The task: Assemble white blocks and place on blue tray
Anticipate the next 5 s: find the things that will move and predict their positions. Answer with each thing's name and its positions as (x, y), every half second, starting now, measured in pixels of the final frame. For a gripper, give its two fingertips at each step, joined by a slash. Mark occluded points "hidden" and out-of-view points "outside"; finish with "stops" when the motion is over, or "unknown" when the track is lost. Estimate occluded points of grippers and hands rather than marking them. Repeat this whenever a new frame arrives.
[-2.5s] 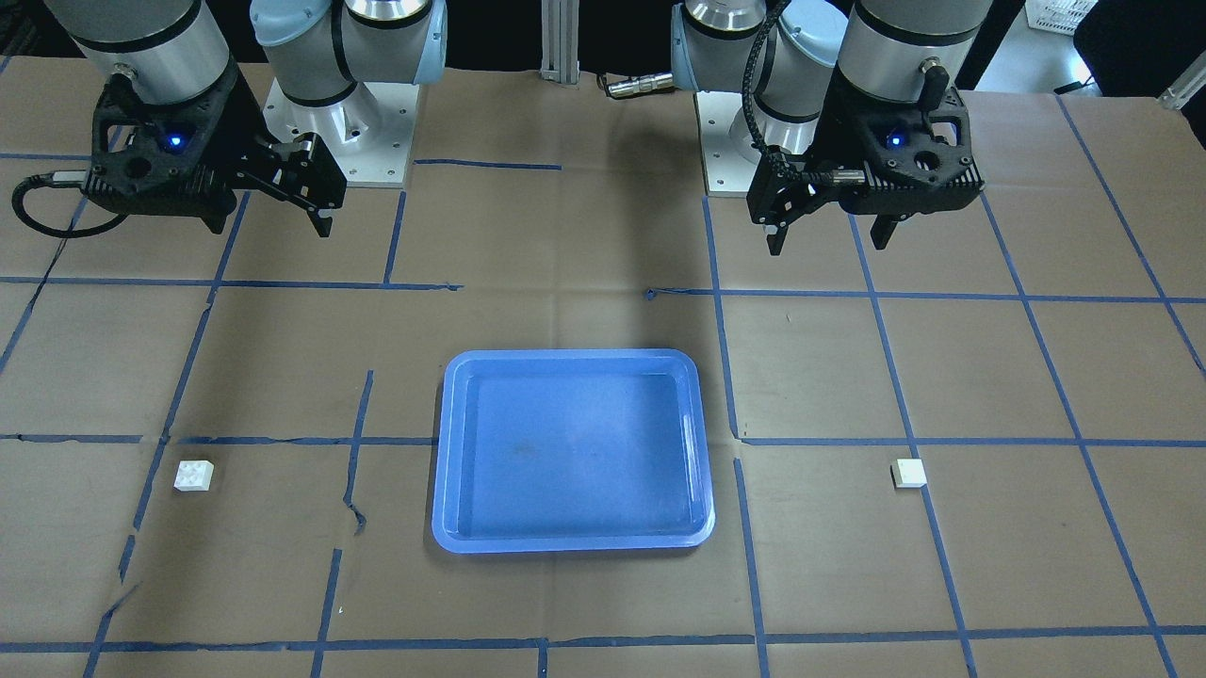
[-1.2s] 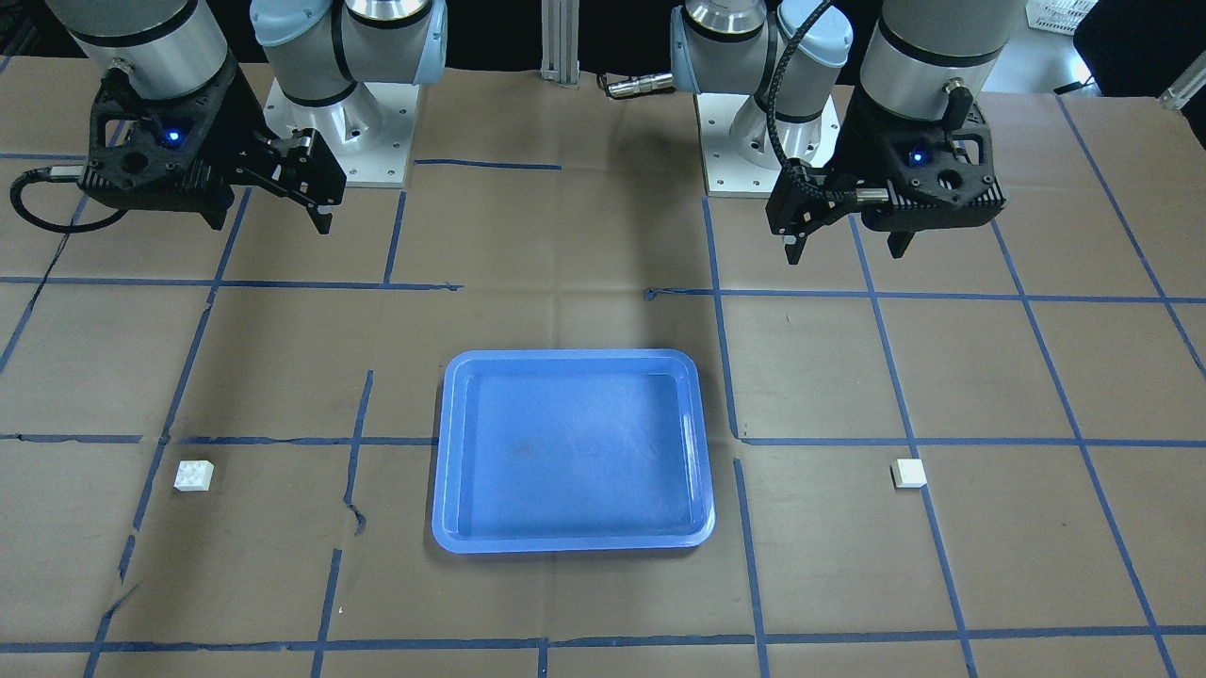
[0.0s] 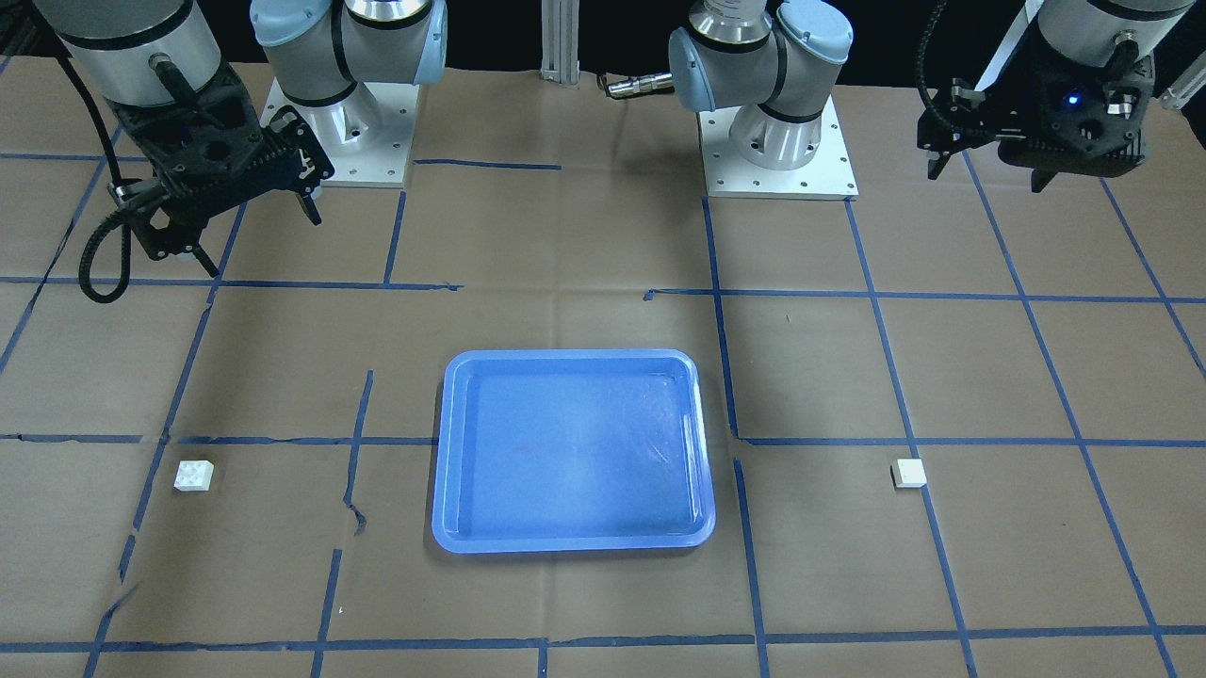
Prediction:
robot's left gripper: (1030, 185)/(936, 173) (1080, 197)/(993, 161) (1136, 221)/(1045, 189) (1154, 292)/(1064, 267) (1131, 372)/(1049, 357) (1088, 441)/(1008, 427) (1033, 460)/(959, 450) (996, 469)/(928, 463) (972, 480)/(907, 473) (951, 484)/(892, 477) (932, 484)/(893, 479)
robot's right gripper: (312, 223)/(219, 270) (243, 250)/(173, 321) (119, 280)/(66, 361) (59, 323)/(22, 405) (76, 365)/(51, 444) (129, 409)/(107, 484) (182, 427)/(162, 497) (185, 444)/(165, 512) (190, 441)/(170, 509) (192, 439)/(172, 507) (196, 438)/(178, 502)

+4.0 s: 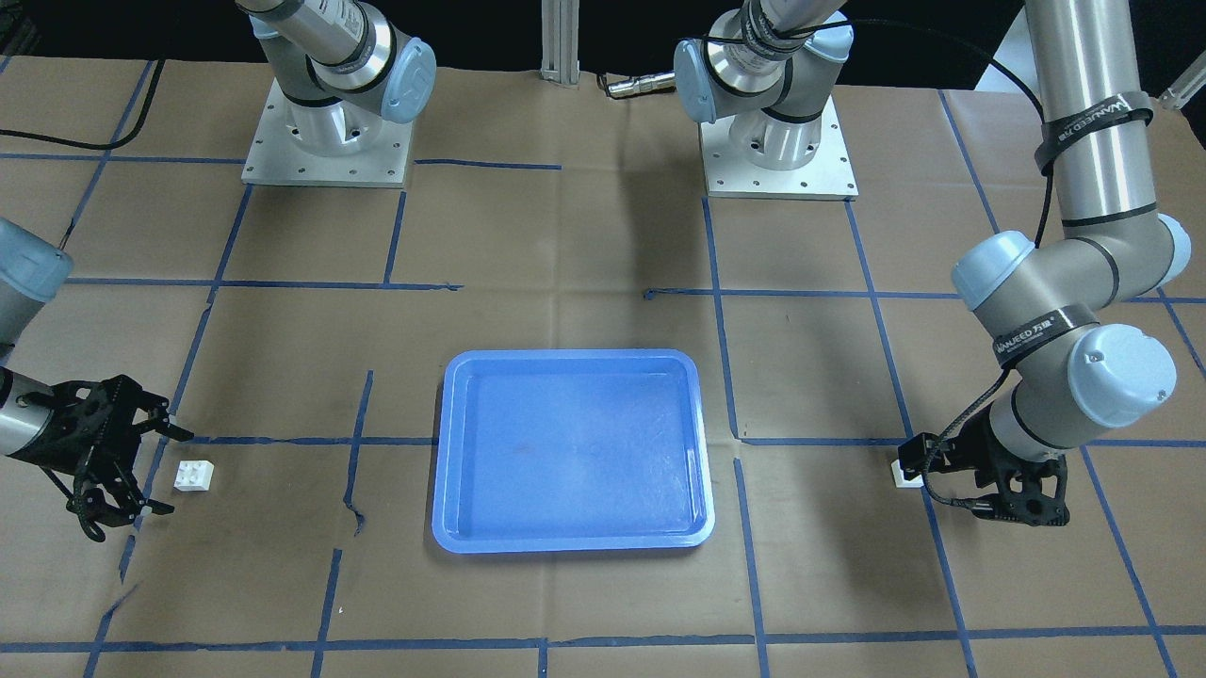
white block: (192, 476) (192, 476) (192, 476) (193, 475) (195, 469) (186, 470) (172, 475) (173, 476) (209, 461) (220, 456) (231, 451)
white block: (908, 473) (908, 473) (908, 473) (908, 473) hidden hidden hidden (658, 403) (609, 418) (599, 419) (589, 419)
robot's left gripper: (972, 480)/(907, 473) (951, 484)/(892, 477) (932, 484)/(893, 479) (927, 485)/(902, 481) (884, 483)/(857, 474) (789, 457)/(766, 439) (729, 418)/(717, 396) (655, 421)/(652, 398) (604, 431)/(605, 408) (587, 455)/(589, 432) (572, 446)/(575, 423)
robot's right gripper: (190, 441)/(170, 509) (192, 439)/(172, 507) (196, 438)/(178, 502) (206, 438)/(191, 493) (204, 452)/(196, 485) (198, 460)/(190, 486) (176, 469)/(166, 496) (179, 467)/(168, 495) (215, 454)/(206, 482) (245, 438)/(237, 466) (248, 436)/(240, 464)

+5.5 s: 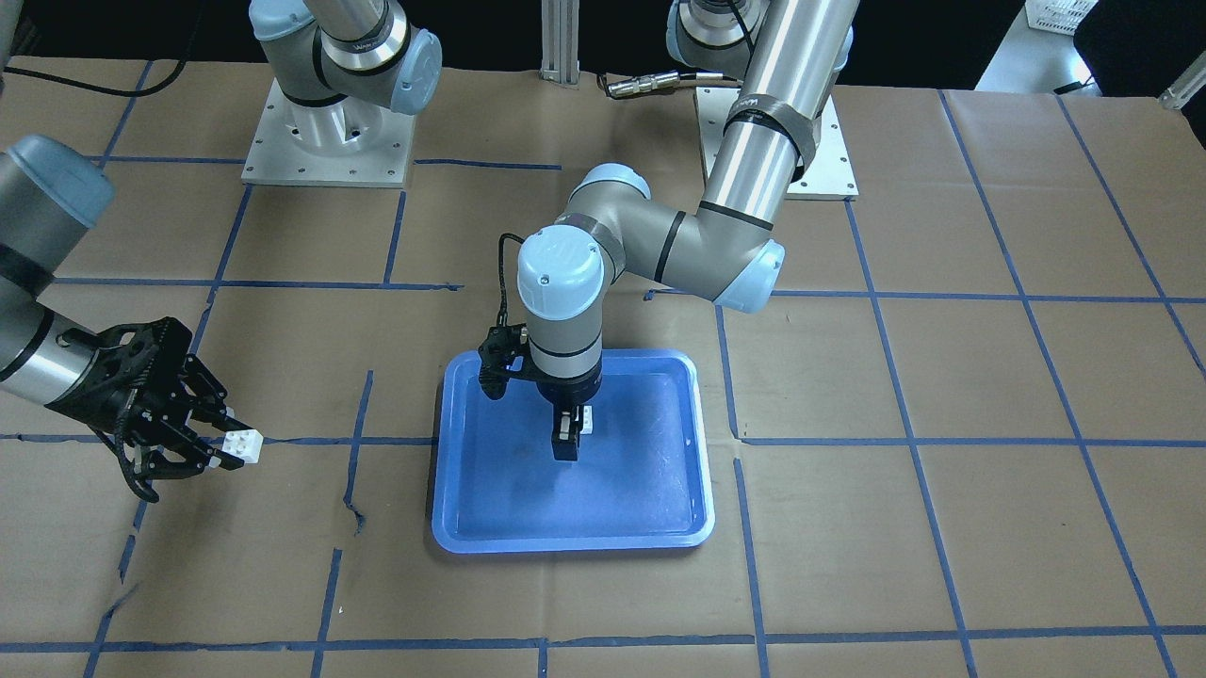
white block: (241, 446) (268, 437) (338, 429) (409, 422) (463, 413) (516, 405) (525, 409) (535, 413) (541, 416) stops
robot's left gripper: (570, 451)/(574, 409) (565, 458)/(571, 399) (595, 437)/(594, 375) (648, 362)/(639, 297) (695, 332)/(678, 265) (806, 324)/(765, 255) (865, 287)/(787, 231) (877, 268)/(780, 236) (886, 251)/(787, 232) (899, 225)/(801, 217) (897, 230)/(800, 222)
robot's right gripper: (249, 436)/(241, 464) (273, 427)/(265, 455) (333, 413)/(327, 440) (413, 413)/(409, 440) (482, 410)/(478, 435) (521, 397)/(518, 421) (534, 407)/(531, 431) (538, 411)/(536, 434) (543, 409)/(540, 432) stops

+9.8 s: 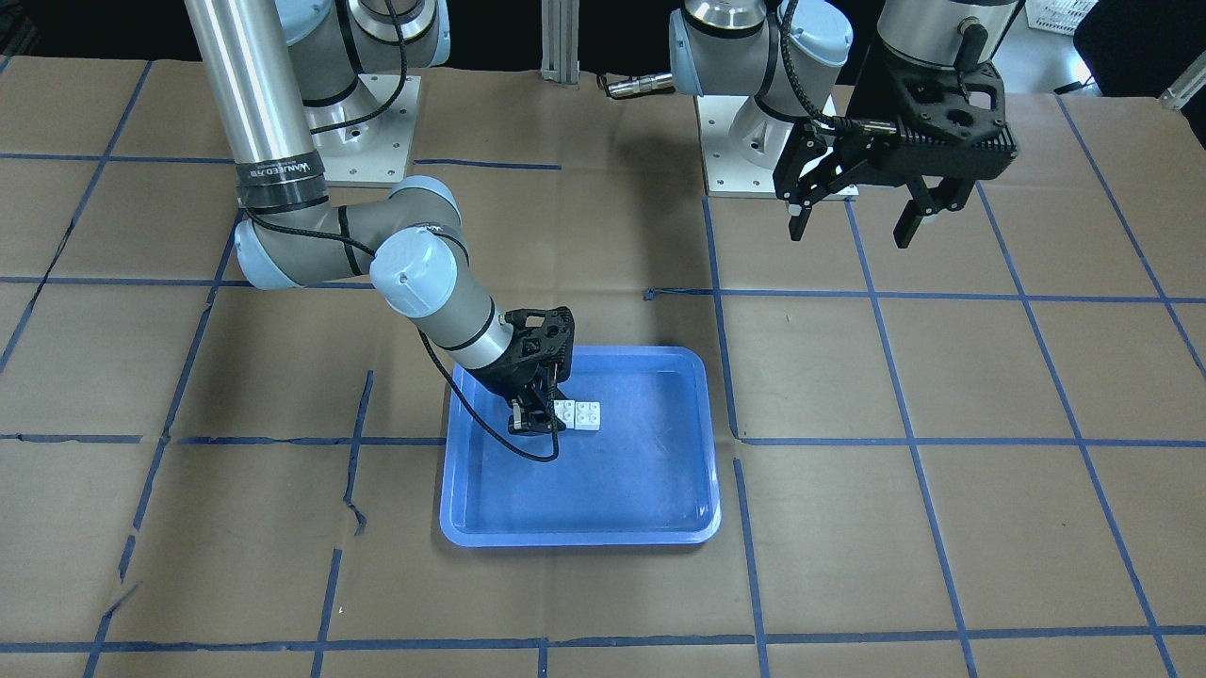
robot's right gripper: (563, 405)/(560, 427) (563, 404)/(561, 428) (565, 396)/(560, 434) (564, 387)/(556, 439) (565, 382)/(553, 440) (553, 353)/(536, 413) (496, 335)/(456, 393) (430, 320)/(360, 361) (367, 283)/(278, 292) (324, 247)/(229, 236) (332, 233)/(239, 222)

